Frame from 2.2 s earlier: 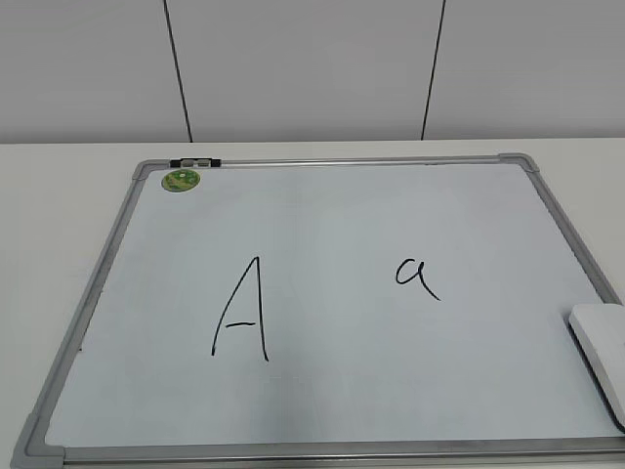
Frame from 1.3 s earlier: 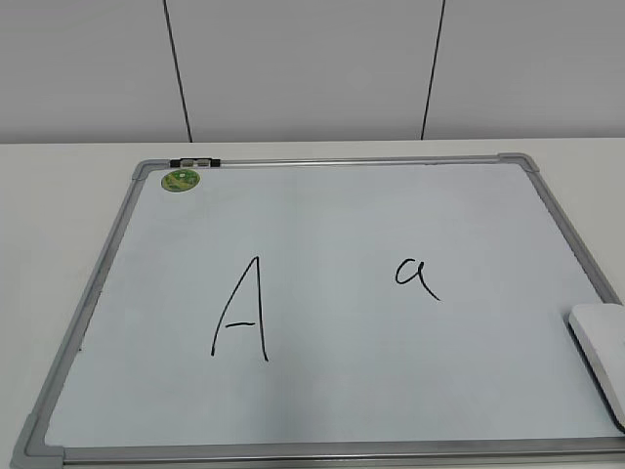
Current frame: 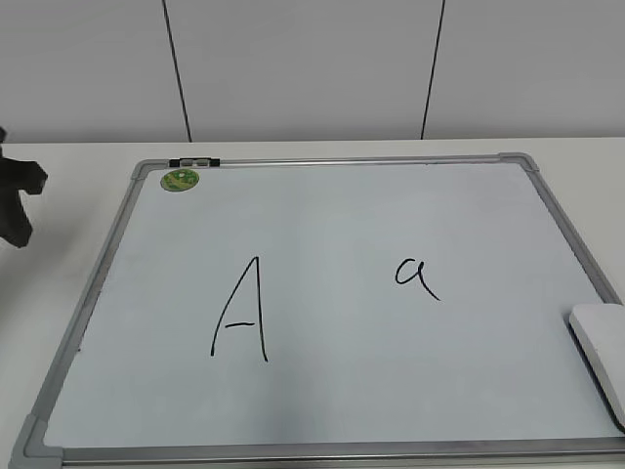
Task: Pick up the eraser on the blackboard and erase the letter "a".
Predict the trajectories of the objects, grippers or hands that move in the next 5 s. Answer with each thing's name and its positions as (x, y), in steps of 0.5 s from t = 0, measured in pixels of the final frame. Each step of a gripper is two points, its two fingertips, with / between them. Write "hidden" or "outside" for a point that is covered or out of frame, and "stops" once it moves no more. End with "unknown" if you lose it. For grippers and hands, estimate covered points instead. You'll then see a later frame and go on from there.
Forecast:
robot's left gripper: (24, 221)/(51, 220) (77, 229)/(101, 228) (88, 263)/(111, 262) (96, 269)/(118, 268) (105, 275)/(122, 274) (115, 275)/(117, 275) stops
robot's right gripper: outside outside outside outside outside outside outside outside outside (598, 350)/outside (606, 350)/outside

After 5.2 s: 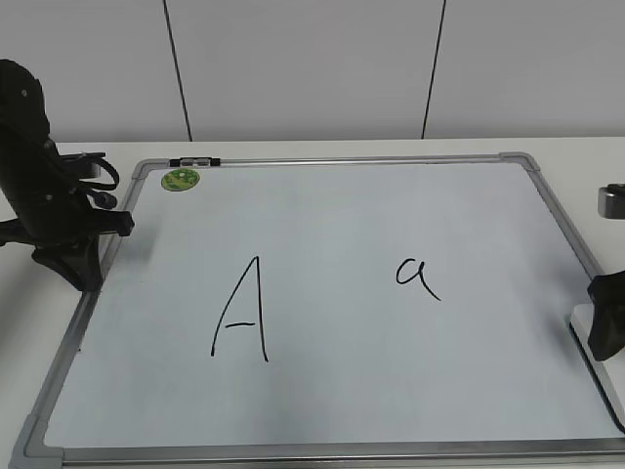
white board eraser: (623, 365) (623, 365) (623, 365) (619, 356) (609, 335) (599, 314) (544, 295) (484, 249) (456, 257) (436, 267) (415, 278)
robot's right gripper: (603, 354)/outside (599, 360)/outside (594, 368)/outside (595, 374)/outside (597, 373)/outside (585, 333)/outside (511, 300)/(561, 300) (452, 250)/(496, 245) (428, 259)/(470, 253) (422, 271)/(463, 266) (385, 286)/(425, 275)

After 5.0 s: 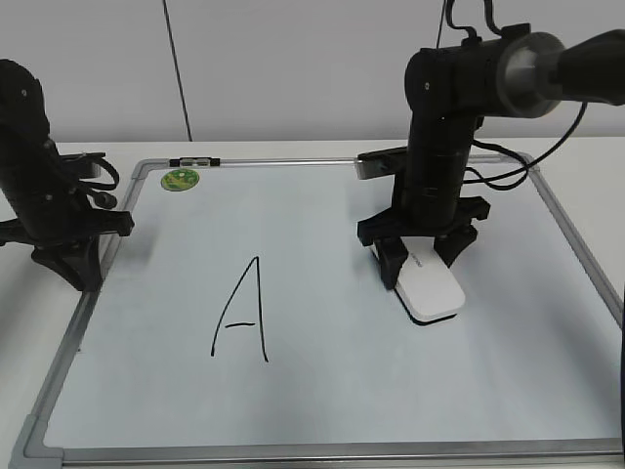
white board eraser: (418, 277) (410, 279) (413, 278) (461, 262) (422, 276) (395, 285) (417, 275) (483, 217) (549, 167) (620, 216) (611, 228)
robot's right gripper: (389, 284)/(429, 274) (381, 287)/(421, 276) (389, 284)/(429, 274) (435, 265)/(477, 261) (422, 269)/(464, 263) (355, 297)/(396, 286) (404, 275)/(445, 269) (433, 212)/(477, 211) (521, 161)/(576, 153) (601, 204)/outside (581, 222)/outside

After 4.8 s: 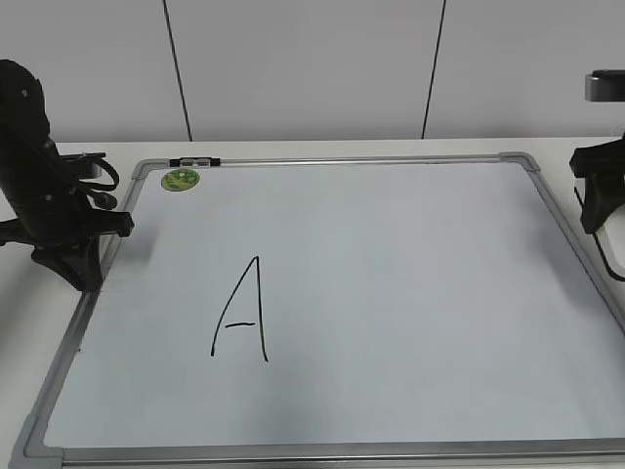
white board eraser: (623, 227) (586, 230) (584, 234) (582, 243) (578, 256) (574, 263) stops
robot's left gripper: (112, 276)/(117, 276) (112, 276)/(117, 276) (112, 276)/(117, 276) (112, 276)/(117, 276) (112, 276)/(117, 276) (112, 276)/(117, 276) (112, 276)/(117, 276) (112, 276)/(117, 276) (100, 260)/(116, 260) (61, 203)/(112, 203) outside/(50, 123)
robot's right gripper: (594, 226)/outside (558, 229)/(605, 233) (561, 239)/(608, 243) (553, 244)/(599, 250) (548, 263)/(592, 268) (547, 264)/(592, 268) (535, 261)/(587, 266) (543, 234)/(596, 240) (547, 205)/(601, 212) (555, 163)/(604, 172) (580, 67)/outside

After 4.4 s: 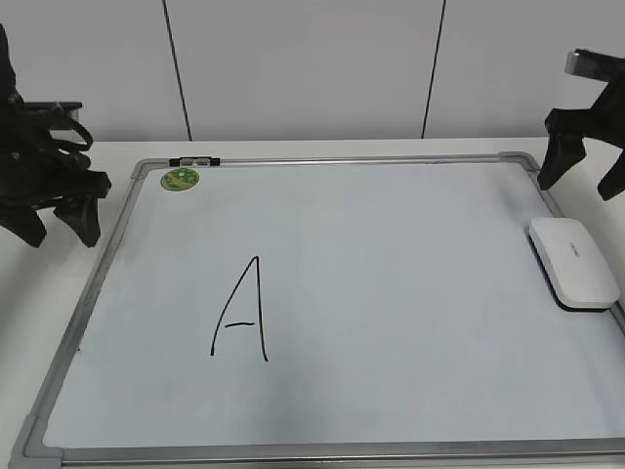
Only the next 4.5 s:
robot's left gripper: (71, 228)/(119, 228) (13, 149)/(72, 151) outside outside outside stops
robot's right gripper: (545, 186)/(598, 195) (577, 86)/outside (566, 49)/(623, 56) outside outside stops

